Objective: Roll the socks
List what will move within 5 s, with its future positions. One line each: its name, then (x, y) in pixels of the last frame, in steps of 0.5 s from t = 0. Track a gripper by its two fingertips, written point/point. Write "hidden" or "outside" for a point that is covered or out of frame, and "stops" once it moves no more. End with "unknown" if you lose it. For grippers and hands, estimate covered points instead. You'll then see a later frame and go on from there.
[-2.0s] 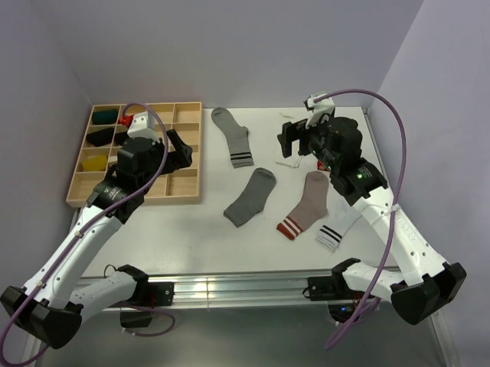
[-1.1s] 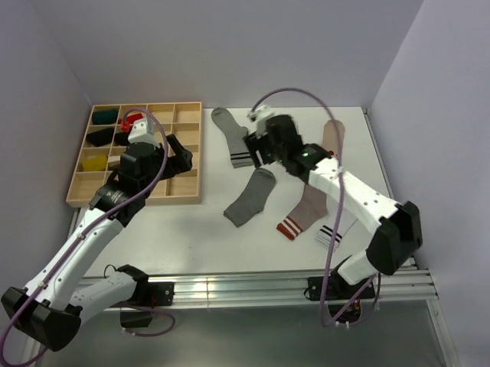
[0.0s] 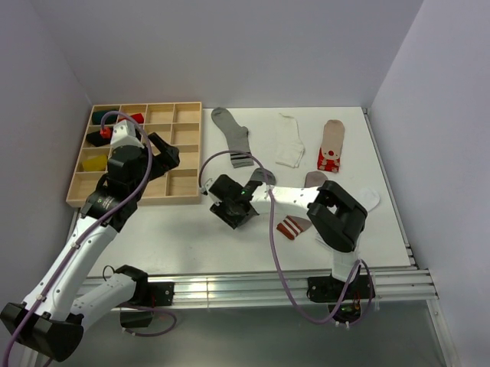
robot's left gripper: (153, 160)/(176, 148) (158, 162)/(179, 151) (165, 166)/(182, 157) (202, 178)/(208, 177) (229, 194)/(238, 195) (239, 206)/(247, 210) (240, 209)/(249, 213) (246, 208)/(250, 210) (246, 209)/(246, 209) (239, 217)/(239, 217) (238, 224)/(238, 224)
robot's right gripper: (231, 224)/(237, 216) (233, 223)/(236, 219) (242, 216)/(242, 215) (242, 220)/(243, 220) (247, 222)/(247, 222) (252, 218)/(252, 218) (254, 217)/(255, 217) (254, 216)/(254, 216) (255, 212)/(256, 213) (263, 191)/(266, 189) (262, 209)/(264, 203)

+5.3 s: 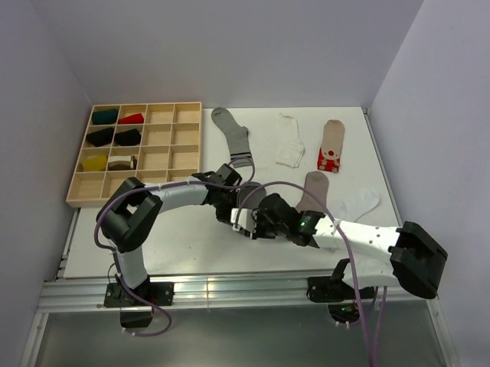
plain dark grey sock: (251, 205) (252, 206) (252, 206) (252, 207) (253, 208) (255, 202) (260, 199) (261, 199) (261, 199) (260, 200) (258, 204)
robot's left gripper: (240, 226)/(240, 226) (239, 227)/(239, 227) (239, 227)/(239, 227) (242, 226)/(244, 226) (242, 223)/(247, 221) (239, 208)/(247, 206) (252, 202)/(260, 202) (258, 205)/(266, 207) (258, 210)/(265, 213) (262, 213)/(262, 213) (258, 217)/(258, 217)
robot's right gripper: (254, 229)/(255, 222) (248, 240)/(248, 232) (249, 236)/(249, 236) (257, 227)/(257, 227) (263, 227)/(263, 227) (266, 220)/(266, 220) (268, 218)/(268, 218) (270, 216)/(270, 216) (271, 215)/(271, 215) (271, 215)/(271, 215) (276, 201)/(278, 200)

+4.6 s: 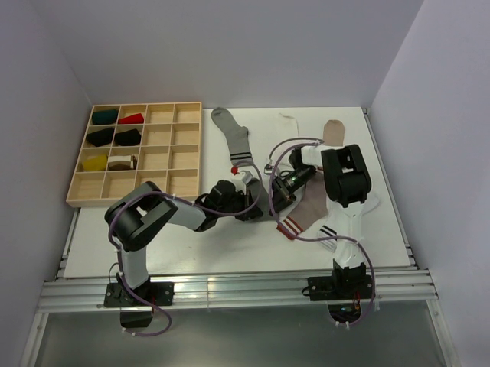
plain dark grey sock: (259, 201) (257, 204) (254, 206) stops
robot's left gripper: (262, 213)/(262, 213) (256, 217)/(256, 217) (254, 220)/(254, 220) (250, 224)/(250, 224) (249, 227)/(249, 227) (248, 228)/(250, 227) (244, 218)/(248, 216) (234, 211)/(240, 209) (236, 209)/(244, 209) (245, 206)/(254, 211) (245, 213)/(254, 218)
robot's right gripper: (271, 214)/(271, 214) (278, 199)/(280, 196) (272, 227)/(273, 218) (265, 236)/(265, 223) (259, 237)/(258, 226) (258, 232)/(258, 230) (257, 229)/(258, 227) (258, 227)/(259, 226) stops

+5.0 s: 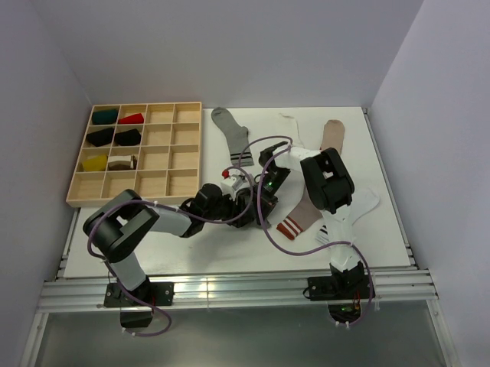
plain dark grey sock: (253, 209) (253, 209) (253, 209) (253, 210) (249, 213) (246, 215) (245, 216) (245, 216) (246, 216) (246, 218) (243, 214)
robot's left gripper: (245, 213)/(254, 218) (247, 216)/(255, 220) (253, 219)/(253, 219) (251, 219)/(251, 219) (245, 222)/(245, 222) (242, 227)/(242, 227) (242, 228)/(242, 228) (242, 228)/(242, 228) (240, 223)/(243, 221) (235, 217)/(239, 216) (230, 211)/(233, 210)
robot's right gripper: (259, 223)/(259, 223) (259, 223)/(260, 223) (260, 222)/(261, 222) (266, 212)/(270, 208) (268, 224)/(270, 210) (258, 240)/(258, 223) (254, 241)/(252, 227) (251, 233)/(250, 225) (253, 229)/(253, 227) (255, 230)/(255, 228) (252, 223)/(252, 222)

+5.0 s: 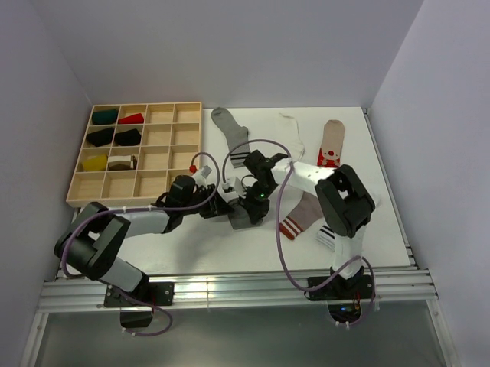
plain dark grey sock: (243, 214) (242, 216) (243, 216) (243, 216) (243, 216) (242, 216) (240, 217) (238, 212) (240, 218) (242, 226) (243, 226)
robot's left gripper: (230, 211)/(233, 210) (226, 213)/(232, 214) (230, 216)/(240, 221) (232, 218)/(242, 224) (235, 222)/(241, 225) (239, 225)/(239, 225) (240, 223)/(240, 223) (235, 217)/(235, 217) (240, 224)/(240, 224) (242, 233)/(242, 233) (242, 234)/(242, 234)
robot's right gripper: (252, 223)/(252, 222) (250, 224)/(250, 223) (250, 225)/(250, 224) (249, 225)/(250, 224) (249, 225)/(249, 224) (247, 225)/(249, 221) (252, 208)/(255, 203) (268, 211)/(272, 201) (264, 235)/(265, 219) (254, 242)/(253, 226) (253, 246)/(251, 231)

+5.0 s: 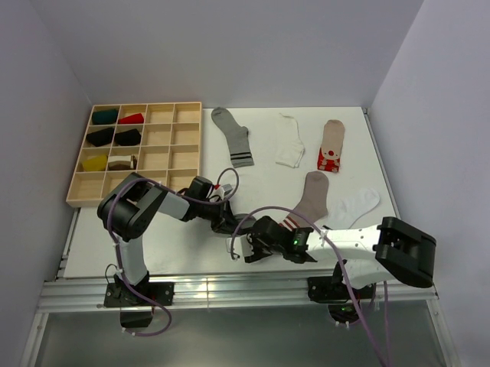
robot's left gripper: (242, 234)/(242, 234) (242, 234)/(242, 234) (242, 231)/(243, 230) (232, 215)/(236, 213) (211, 211)/(217, 210) (228, 213)/(237, 216) (235, 218)/(244, 223) (239, 222)/(246, 225) (243, 222)/(244, 223) stops
robot's right gripper: (253, 246)/(251, 231) (249, 237)/(248, 231) (250, 235)/(250, 231) (251, 235)/(251, 233) (251, 228)/(251, 226) (250, 227)/(250, 225) (250, 225)/(251, 224) (251, 226)/(251, 224) (251, 225)/(253, 221) (259, 205)/(263, 200) (271, 204)/(276, 194)

